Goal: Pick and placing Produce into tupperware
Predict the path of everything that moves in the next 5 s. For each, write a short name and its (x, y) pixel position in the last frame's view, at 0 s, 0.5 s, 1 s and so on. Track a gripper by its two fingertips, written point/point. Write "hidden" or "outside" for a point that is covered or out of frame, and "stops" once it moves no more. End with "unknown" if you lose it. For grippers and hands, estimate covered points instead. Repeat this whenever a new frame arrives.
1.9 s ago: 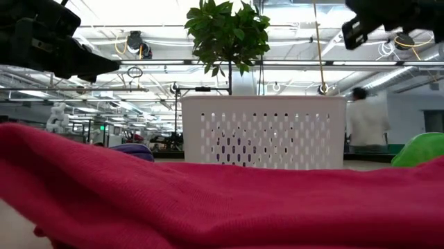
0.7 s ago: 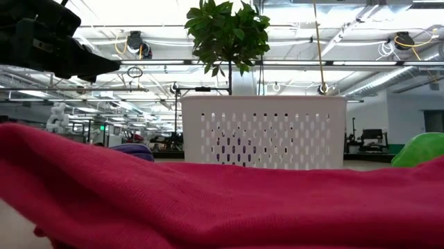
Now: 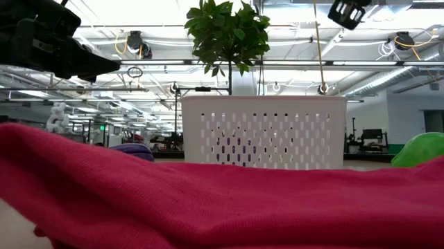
robot's right gripper: outside (351, 33)/(351, 33) (378, 20)/(378, 20) (395, 36)/(395, 36) (396, 35)/(396, 36) (391, 12)/(381, 40) (409, 29)/(399, 62) (418, 69)/(408, 92) (422, 93)/(414, 109) (419, 116)/(417, 130) (419, 126)/(421, 141)

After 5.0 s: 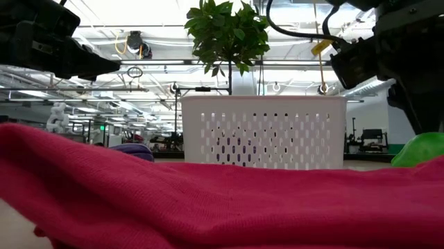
green toy vegetable: (425, 153) (421, 153) (420, 152) (419, 149) (416, 141) (388, 99) (353, 50) (346, 24) (348, 23) (340, 27) (317, 38)
robot's right gripper: (419, 126)/(421, 141) (422, 152)/(427, 165) (432, 160)/(429, 171) (432, 161)/(428, 170) (425, 143)/(423, 156) (397, 96)/(395, 118) (353, 34)/(349, 61) (354, 14)/(351, 40) (357, 17)/(354, 42) (352, 21)/(350, 45) (318, 27)/(317, 52)

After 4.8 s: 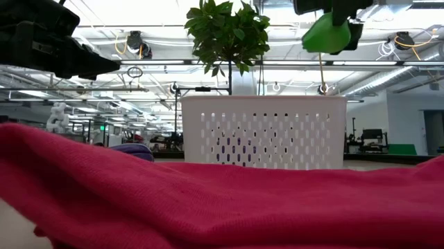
green toy vegetable: (327, 33) (302, 45) (277, 57) (275, 67) (268, 77) (262, 95) (266, 115) (267, 125) (268, 130) (268, 135) (268, 140)
robot's right gripper: (334, 28)/(332, 52) (293, 15)/(291, 40) (289, 54)/(283, 73) (281, 65)/(266, 75) (284, 92)/(260, 91) (268, 95)/(247, 94) (290, 123)/(268, 124) (290, 138)/(268, 140) (291, 137)/(271, 142) (286, 140)/(266, 142) (295, 154)/(276, 155)

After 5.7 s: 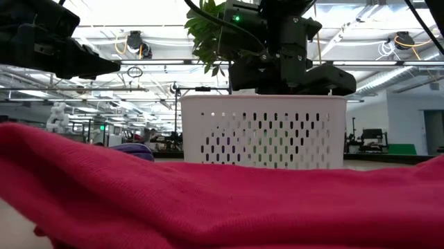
robot's right gripper: (291, 154)/(270, 155) (294, 154)/(271, 155) (298, 149)/(274, 152) (297, 148)/(274, 150) (287, 135)/(265, 139) (290, 129)/(268, 134) (286, 130)/(272, 133) (288, 120)/(277, 123) (290, 121)/(286, 123) (280, 100)/(280, 100) (312, 67)/(312, 67)

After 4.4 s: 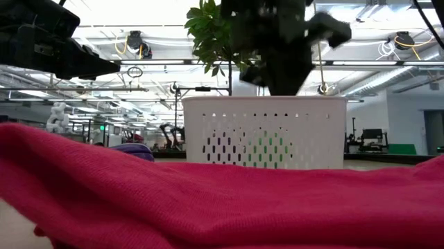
robot's right gripper: (283, 112)/(283, 112) (304, 73)/(304, 73) (314, 40)/(314, 40) (325, 37)/(325, 37) (335, 32)/(335, 32) (338, 40)/(338, 40) (345, 35)/(345, 35) (344, 45)/(344, 45) (340, 46)/(340, 46) (340, 55)/(340, 55) (343, 63)/(343, 63)

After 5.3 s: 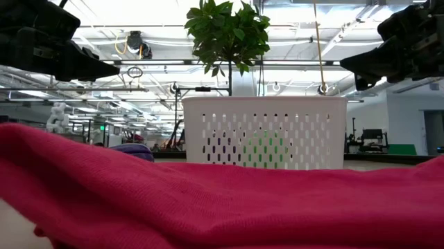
robot's left gripper: (119, 71)/(117, 71) (119, 72)/(118, 71) (120, 64)/(119, 64) (127, 47)/(126, 46) (137, 16)/(135, 15) outside outside (122, 4)/outside (138, 12)/(138, 7) (123, 76)/(123, 73) (119, 83)/(118, 81)

